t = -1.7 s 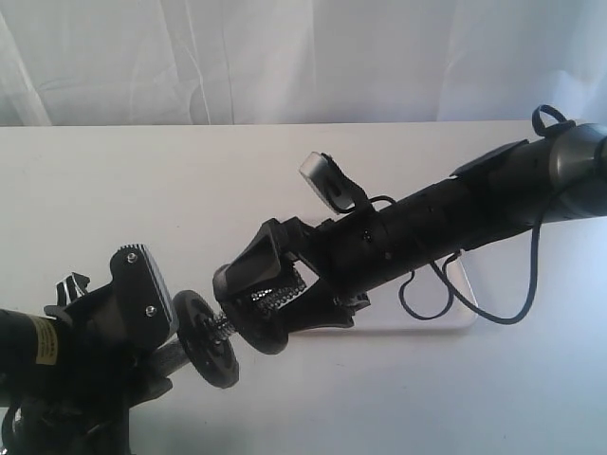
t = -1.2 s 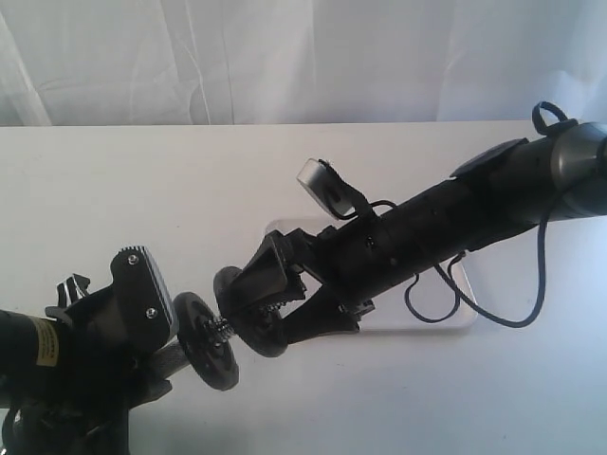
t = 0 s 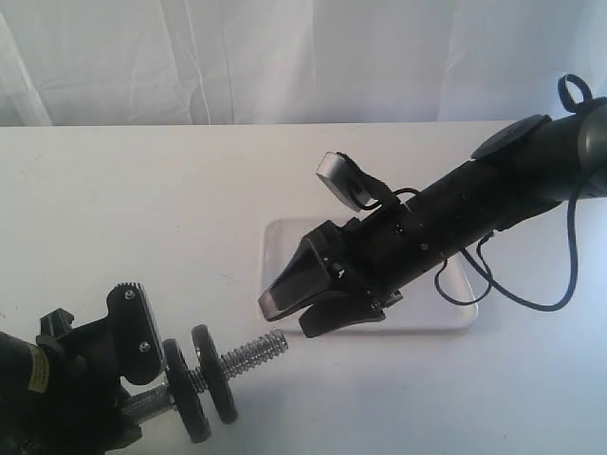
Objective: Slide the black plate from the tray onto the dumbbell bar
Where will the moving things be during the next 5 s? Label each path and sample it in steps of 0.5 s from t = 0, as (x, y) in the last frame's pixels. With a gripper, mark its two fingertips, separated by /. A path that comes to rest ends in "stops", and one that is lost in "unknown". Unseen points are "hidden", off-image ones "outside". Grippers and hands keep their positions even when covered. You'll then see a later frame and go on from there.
black weight plate: (214, 373) (215, 373) (215, 373) (215, 373) (214, 374) (207, 377) (202, 380) (202, 382) (210, 379) (220, 371) (224, 368)
chrome dumbbell bar with plates: (121, 417) (121, 417) (121, 417) (121, 417) (121, 417) (121, 417) (121, 417) (122, 417) (127, 412) (135, 404) (138, 401)
robot's left gripper: (127, 397)/(139, 433) (128, 395)/(141, 432) (128, 395)/(141, 432) (128, 396)/(141, 432) (128, 396)/(141, 432) (128, 396)/(140, 432) (128, 396)/(140, 432) (128, 396)/(141, 432) (139, 394)/(151, 430) (151, 384)/(164, 419) (151, 384)/(164, 418)
robot's right gripper: (258, 315)/(299, 334) (292, 307)/(292, 308) (263, 339)/(263, 339) (243, 368)/(243, 368) (236, 373)/(236, 373) (214, 404)/(215, 404) (220, 405)/(220, 405) (264, 379)/(264, 379) (306, 307)/(306, 307) (339, 273)/(339, 273) (339, 272)/(339, 272)

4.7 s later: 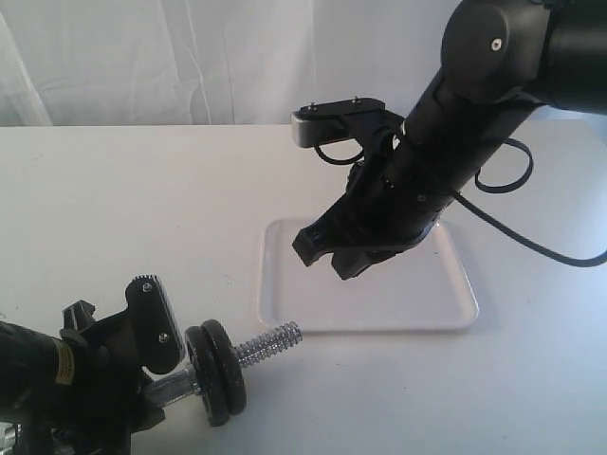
black weight plate: (224, 368) (224, 368) (223, 369) (222, 370) (221, 371) (221, 371) (224, 374) (228, 373) (233, 372) (247, 364) (280, 347)
chrome dumbbell bar with plates: (138, 401) (138, 401) (137, 402) (136, 403) (135, 405) (134, 406) (136, 410) (138, 409) (138, 407) (152, 396) (183, 377)
robot's left gripper: (151, 384)/(165, 418) (151, 384)/(164, 418) (149, 386)/(162, 421) (143, 392)/(155, 428) (146, 381)/(161, 422) (140, 387)/(158, 441) (137, 405)/(148, 440) (141, 399)/(153, 434) (141, 394)/(151, 430) (152, 380)/(163, 416) (193, 370)/(202, 408)
robot's right gripper: (339, 273)/(339, 273) (338, 272)/(339, 272) (338, 272)/(338, 272) (338, 272)/(338, 272) (338, 272)/(338, 272) (338, 272)/(338, 272) (339, 272)/(339, 272) (383, 209)/(384, 209) (456, 188)/(456, 188) (531, 152)/(531, 152) (548, 139)/(548, 139)

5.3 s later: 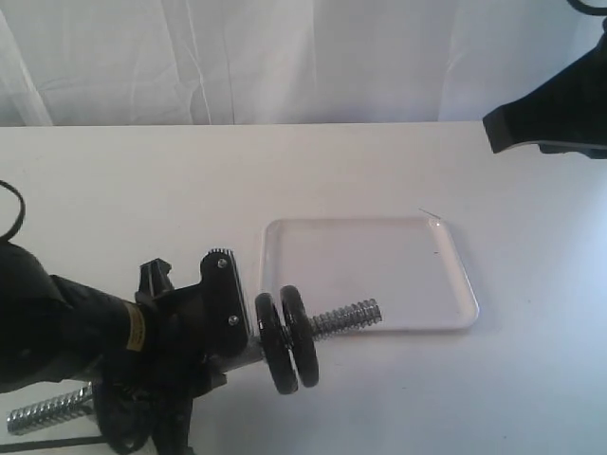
black weight plate: (300, 337) (363, 340) (426, 343) (442, 345) (442, 345) (442, 345) (442, 345) (442, 345) (442, 345) (434, 326) (434, 326)
chrome dumbbell bar with plates: (202, 365) (264, 358) (326, 352) (337, 352) (337, 352) (337, 352) (337, 352) (337, 352) (337, 352) (332, 337) (332, 337)
robot's left gripper: (218, 344)/(227, 381) (291, 350)/(296, 389) (350, 329)/(357, 365) (357, 335)/(364, 371) (357, 334)/(365, 371) (357, 334)/(364, 371) (357, 334)/(364, 371) (356, 335)/(363, 372) (356, 335)/(363, 371) (383, 285)/(398, 341) (379, 288)/(394, 344)

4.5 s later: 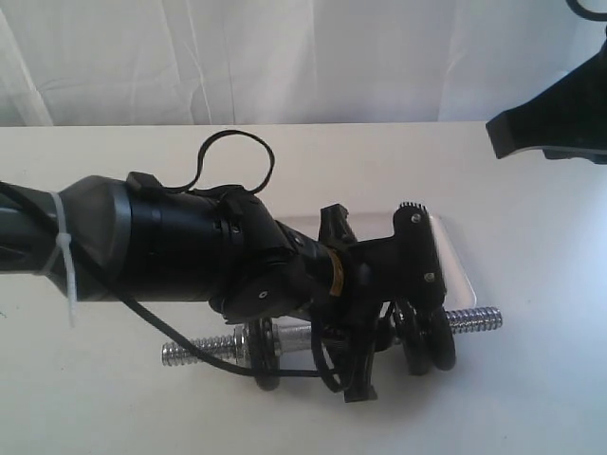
robot's left gripper: (383, 285)/(398, 341) (379, 288)/(394, 344) (343, 282)/(355, 335) (251, 215)/(254, 219) (233, 199)/(237, 203) (228, 195)/(232, 198) outside outside outside outside outside
robot's right gripper: (553, 146)/(553, 146) (553, 146)/(553, 146) (560, 139)/(561, 139) (548, 105)/(548, 105) stops

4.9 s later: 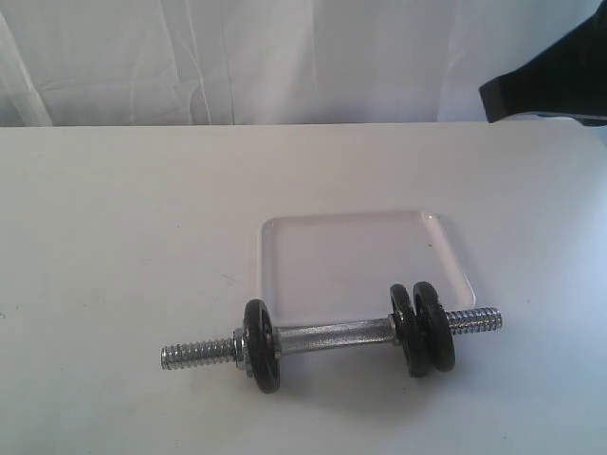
robot's right gripper: (546, 101)/(546, 101) (546, 101)/(546, 101) (546, 101)/(546, 101) (546, 101)/(546, 101) (547, 100)/(547, 100) (600, 57)/(600, 57) outside outside outside (580, 378)/(581, 378) outside

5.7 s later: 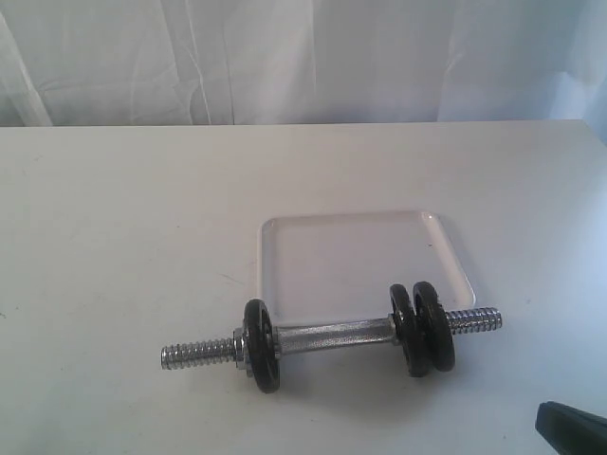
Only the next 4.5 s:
robot's right gripper: (542, 427)/(542, 427) (542, 425)/(543, 425) (595, 383)/(595, 383) outside outside outside outside outside outside outside

